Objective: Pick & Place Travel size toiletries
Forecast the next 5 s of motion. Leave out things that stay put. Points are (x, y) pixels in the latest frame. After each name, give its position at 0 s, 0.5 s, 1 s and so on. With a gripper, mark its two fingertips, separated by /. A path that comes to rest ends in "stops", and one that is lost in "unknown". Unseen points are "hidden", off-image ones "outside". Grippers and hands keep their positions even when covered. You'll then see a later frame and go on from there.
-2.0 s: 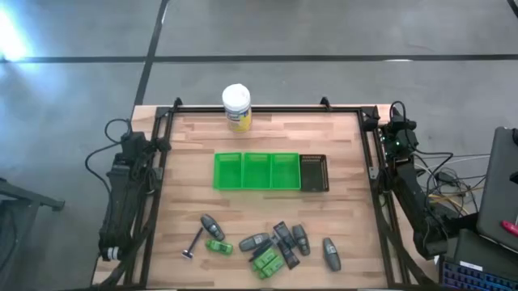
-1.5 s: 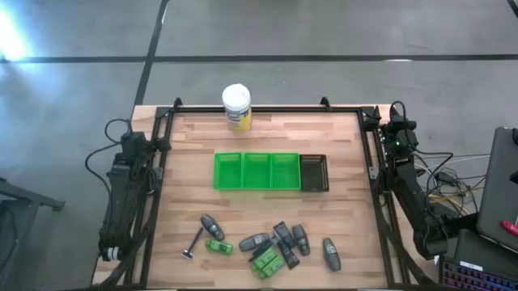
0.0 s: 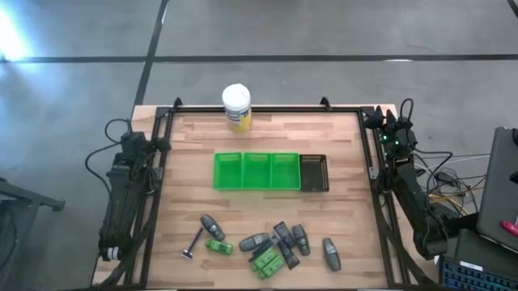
robot's right gripper: (377, 106)/(387, 110) (377, 106)/(388, 110) (376, 106)/(389, 110) (376, 106)/(389, 110) (377, 106)/(388, 110) (377, 103)/(382, 108) (347, 117)/(345, 118) (332, 176)/(340, 175) (330, 200)/(340, 197) (333, 243)/(347, 238) (326, 267)/(343, 257)

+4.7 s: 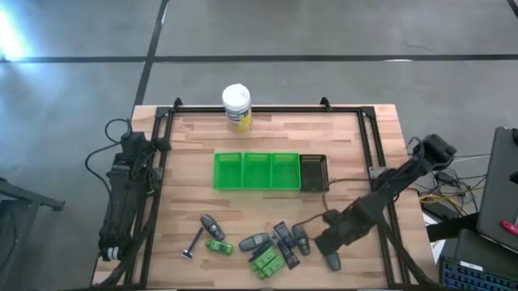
gray roll-on bottle: (332, 254) (332, 254) (333, 254) (333, 254) (334, 253) (334, 253) hidden (298, 179) (284, 170) stops
robot's right gripper: (328, 254)/(344, 246) (327, 268)/(345, 259) (327, 265)/(343, 258) (326, 263)/(342, 256) (323, 260)/(340, 252) (328, 256)/(337, 251) (310, 223)/(319, 222) (286, 168)/(294, 169) (275, 171)/(285, 171) (274, 169)/(289, 166) (301, 205)/(316, 198)

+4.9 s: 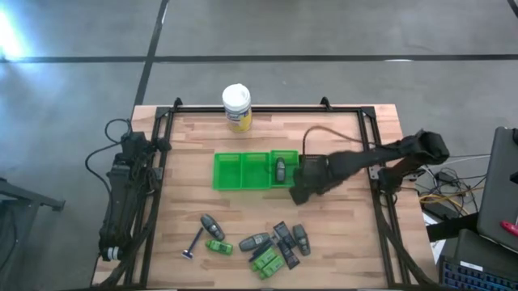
gray roll-on bottle: (301, 240) (301, 240) (301, 240) (302, 240) (300, 226) (289, 184) (290, 171) (289, 170) hidden hidden hidden
robot's right gripper: (299, 199)/(315, 192) (298, 220)/(314, 212) (296, 236)/(311, 228) (293, 237)/(308, 231) (290, 227)/(299, 224) (282, 159)/(292, 158) (281, 164)/(291, 162) (277, 165)/(292, 161) (274, 185)/(287, 177) (285, 224)/(298, 214) (286, 248)/(298, 237)

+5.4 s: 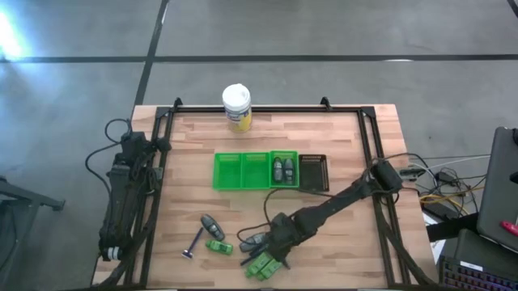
dark toiletry tube: hidden hidden hidden (280, 205) (280, 201) (280, 196) (280, 195) (280, 192) (279, 190) (278, 193) (275, 200)
robot's left gripper: (151, 144)/(161, 141) (151, 144)/(161, 141) (151, 144)/(161, 141) (151, 144)/(161, 141) (151, 144)/(161, 141) (148, 141)/(157, 138) (161, 144)/(163, 134) (156, 106)/(161, 104) (200, 118)/(207, 123) (227, 150)/(234, 163) (246, 180)/(246, 192)
robot's right gripper: (283, 249)/(292, 241) (286, 246)/(292, 240) (289, 245)/(294, 239) (290, 228)/(294, 223) (286, 210)/(290, 205) (285, 208)/(290, 203) (285, 207)/(290, 203) (284, 205)/(289, 201) (283, 201)/(288, 197) (283, 207)/(287, 202) (281, 212)/(285, 207)

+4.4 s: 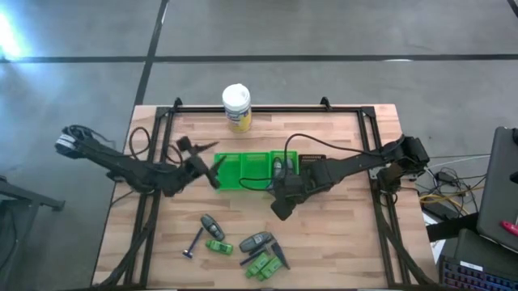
dark toiletry tube: (278, 192) (276, 198) (275, 200) (276, 203) (276, 205) (277, 205) (276, 204) (268, 191) (240, 169) (223, 164) (223, 171)
robot's left gripper: (219, 141)/(227, 153) (243, 173)/(244, 186) (256, 183)/(255, 195) (260, 187)/(258, 198) (267, 198)/(264, 208) (268, 200)/(267, 204) (269, 202)/(268, 203) (263, 190)/(263, 190) (230, 171)/(230, 171) (217, 173)/(217, 173) (220, 176)/(221, 176)
robot's right gripper: (283, 204)/(287, 200) (282, 212)/(285, 208) (283, 213)/(286, 208) (284, 215)/(287, 210) (285, 216)/(287, 212) (285, 217)/(288, 213) (285, 217)/(288, 212) (282, 211)/(290, 199) (294, 178)/(308, 164) (294, 171)/(308, 157) (295, 169)/(308, 156)

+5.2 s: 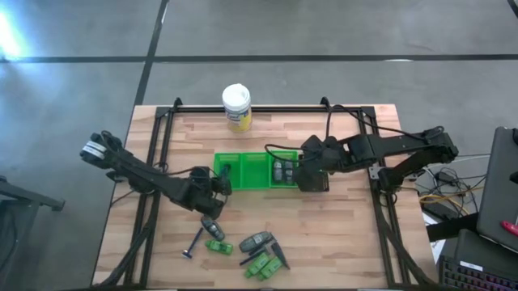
dark toiletry tube: (281, 255) (281, 255) (281, 255) (281, 255) (281, 255) (284, 255) (288, 255) hidden hidden hidden (234, 132)
robot's left gripper: (220, 177)/(222, 177) (227, 188)/(232, 196) (225, 194)/(226, 204) (211, 199)/(210, 208) (198, 200)/(197, 209) (197, 197)/(196, 206) (197, 197)/(197, 205) (205, 197)/(203, 207) (206, 158)/(211, 168) (218, 140)/(225, 156) (225, 137)/(230, 150)
robot's right gripper: (296, 169)/(308, 156) (297, 189)/(309, 174) (302, 245)/(309, 229) (275, 259)/(287, 249) (269, 253)/(284, 243) (274, 249)/(284, 242) (278, 249)/(283, 244) (271, 219)/(277, 217) (265, 137)/(270, 138) (242, 115)/(247, 115) (240, 118)/(245, 118)

